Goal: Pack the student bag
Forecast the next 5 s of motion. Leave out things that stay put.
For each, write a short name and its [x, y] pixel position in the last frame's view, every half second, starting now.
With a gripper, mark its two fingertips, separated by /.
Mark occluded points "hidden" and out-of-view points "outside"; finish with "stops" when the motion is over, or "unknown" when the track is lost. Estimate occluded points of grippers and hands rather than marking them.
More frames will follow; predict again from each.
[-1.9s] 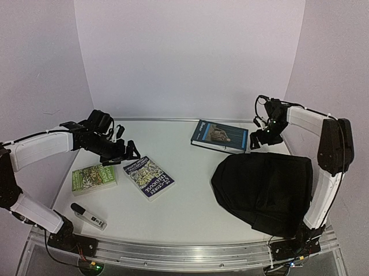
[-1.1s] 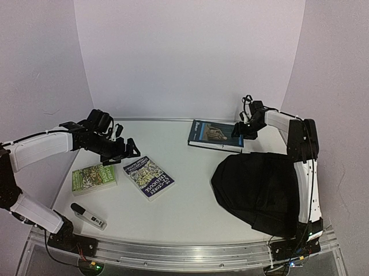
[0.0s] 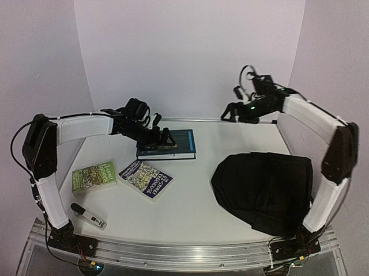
black backpack: [265, 190] [265, 190] [262, 190] [254, 184] [247, 183] [246, 184] [250, 185] [251, 185] [249, 184] [248, 184] [245, 186]
left gripper: [175, 145]/[174, 144] [210, 162]/[210, 159] [217, 175]/[216, 172] [208, 188]/[208, 185] [218, 215]/[218, 212] [199, 177]/[198, 176] [216, 199]/[216, 196] [214, 201]/[214, 198] [200, 190]/[200, 187] [189, 181]/[188, 179] [198, 185]/[197, 183]
right gripper: [222, 120]/[221, 118] [276, 157]/[270, 150] [292, 176]/[287, 172] [276, 161]/[273, 159] [253, 147]/[250, 144] [262, 153]/[257, 148] [255, 161]/[252, 158] [243, 170]/[241, 167] [229, 180]/[226, 176] [218, 187]/[216, 184] [219, 184]/[217, 182]

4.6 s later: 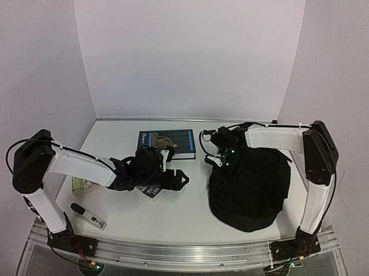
black backpack: [248, 183] [244, 187] [241, 189] [239, 190] [239, 190] [239, 190] [239, 190] [239, 191] [240, 193] [239, 193] [239, 188]
left gripper: [189, 181]/[189, 179] [199, 186]/[199, 184] [206, 189]/[205, 186] [207, 188]/[206, 184] [206, 185]/[205, 184] [204, 192]/[203, 189] [206, 197]/[205, 195] [209, 206]/[208, 204] [206, 209]/[205, 206] [205, 208]/[204, 205] [203, 209]/[201, 207]
right gripper: [219, 187]/[217, 185] [219, 184]/[217, 181] [219, 182]/[216, 179] [215, 182]/[213, 179] [215, 182]/[213, 179] [215, 182]/[213, 179] [214, 182]/[212, 179] [221, 179]/[217, 176] [216, 167]/[210, 161] [210, 175]/[205, 171] [208, 172]/[205, 169]

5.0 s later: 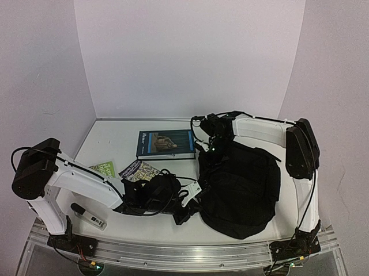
black backpack: [239, 188] [244, 180] [243, 181] [242, 181] [240, 179] [238, 177] [242, 178] stops
left gripper: [202, 209]/[201, 207] [202, 209]/[201, 207] [202, 208]/[201, 205] [202, 207]/[201, 205] [205, 208]/[204, 205] [214, 207]/[211, 203] [224, 198]/[217, 193] [218, 210]/[206, 196] [202, 204]/[201, 202] [202, 203]/[201, 201] [201, 201]/[199, 198]
right gripper: [208, 171]/[205, 169] [221, 155]/[218, 152] [216, 164]/[209, 159] [206, 182]/[201, 177] [202, 177]/[200, 175] [207, 162]/[205, 160] [234, 148]/[231, 145] [236, 174]/[233, 168] [233, 188]/[230, 185] [229, 198]/[227, 196] [227, 202]/[224, 201]

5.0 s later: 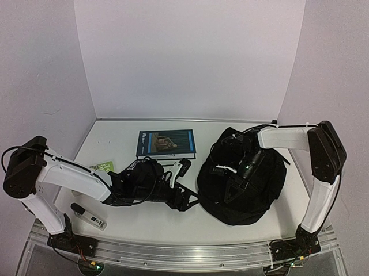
black backpack: [242, 179] [242, 179] [242, 179] [242, 178] [231, 171] [231, 171] [230, 171] [230, 171] [229, 171] [225, 171] [224, 171]
left gripper: [201, 201]/[199, 198] [200, 196]/[199, 193] [201, 193]/[200, 190] [204, 192]/[204, 189] [195, 179]/[195, 177] [202, 190]/[198, 184] [206, 199]/[194, 182] [219, 206]/[209, 193] [213, 212]/[210, 207] [206, 211]/[204, 207] [210, 209]/[206, 204]
right gripper: [227, 202]/[224, 201] [227, 202]/[224, 200] [228, 203]/[226, 201] [231, 204]/[230, 203] [236, 204]/[234, 202] [230, 201]/[228, 199] [229, 200]/[227, 198] [229, 200]/[227, 198] [235, 199]/[233, 197] [253, 194]/[251, 193] [257, 190]/[255, 189]

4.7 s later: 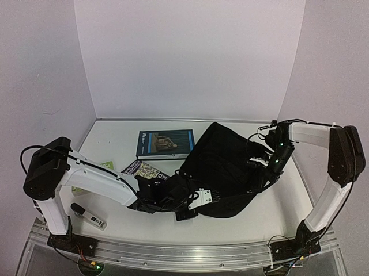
black backpack: [224, 171] [223, 171] [222, 171] [221, 171] [221, 172] [220, 172] [220, 172] [220, 171] [223, 167] [228, 160] [232, 158]
left gripper: [204, 211]/[202, 208] [212, 208]/[208, 202] [221, 205]/[213, 196] [229, 201]/[218, 191] [229, 202]/[220, 193] [229, 204]/[223, 195] [230, 204]/[225, 197] [231, 203]/[229, 198] [231, 203]/[228, 198] [222, 198]/[216, 190] [209, 185]/[198, 175]
right gripper: [259, 193]/[257, 191] [256, 189]/[254, 187] [253, 185]/[251, 183] [250, 181]/[248, 179] [249, 182]/[246, 180] [248, 183]/[245, 181] [247, 183]/[244, 182] [248, 182]/[246, 181] [253, 175]/[250, 173] [259, 163]/[256, 161] [256, 164]/[254, 161]

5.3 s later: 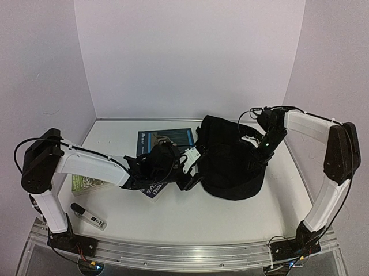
black backpack: [232, 158] [232, 158] [232, 160] [230, 161] [228, 162] [224, 161] [224, 161] [225, 163] [227, 168] stops
left gripper: [204, 177]/[195, 168] [217, 183]/[209, 174] [220, 186]/[218, 182] [215, 175]/[213, 171] [209, 164]/[208, 161] [207, 152]/[206, 149] [208, 150]/[207, 147] [208, 169]/[203, 159] [215, 201]/[209, 187] [218, 211]/[215, 205] [218, 213]/[216, 209]
right gripper: [250, 173]/[247, 170] [250, 187]/[248, 183] [248, 191]/[246, 189] [247, 184]/[244, 181] [246, 177]/[243, 173] [245, 174]/[238, 170] [241, 162]/[236, 157] [240, 154]/[237, 152] [242, 149]/[240, 147] [243, 148]/[240, 146] [243, 154]/[241, 152]

